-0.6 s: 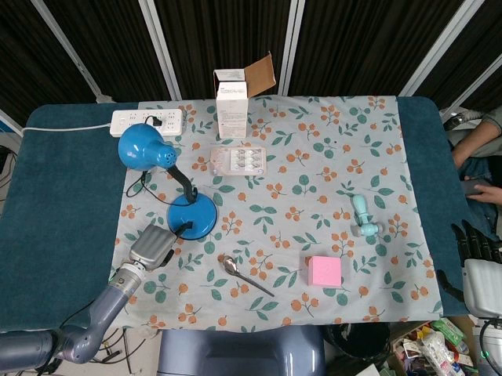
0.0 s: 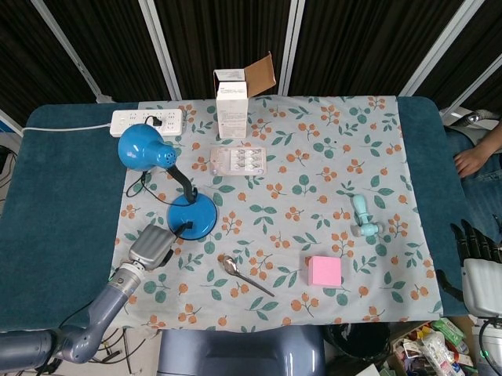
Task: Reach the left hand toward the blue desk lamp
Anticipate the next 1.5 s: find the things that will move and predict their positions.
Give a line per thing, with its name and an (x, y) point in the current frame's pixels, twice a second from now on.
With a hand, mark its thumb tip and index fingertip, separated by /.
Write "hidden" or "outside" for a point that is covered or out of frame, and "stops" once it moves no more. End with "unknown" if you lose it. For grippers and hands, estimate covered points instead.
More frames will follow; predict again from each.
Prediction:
left robot hand: (173, 251)/(191, 225) (173, 251)/(191, 225) (172, 252)/(191, 225) (167, 248)/(183, 216)

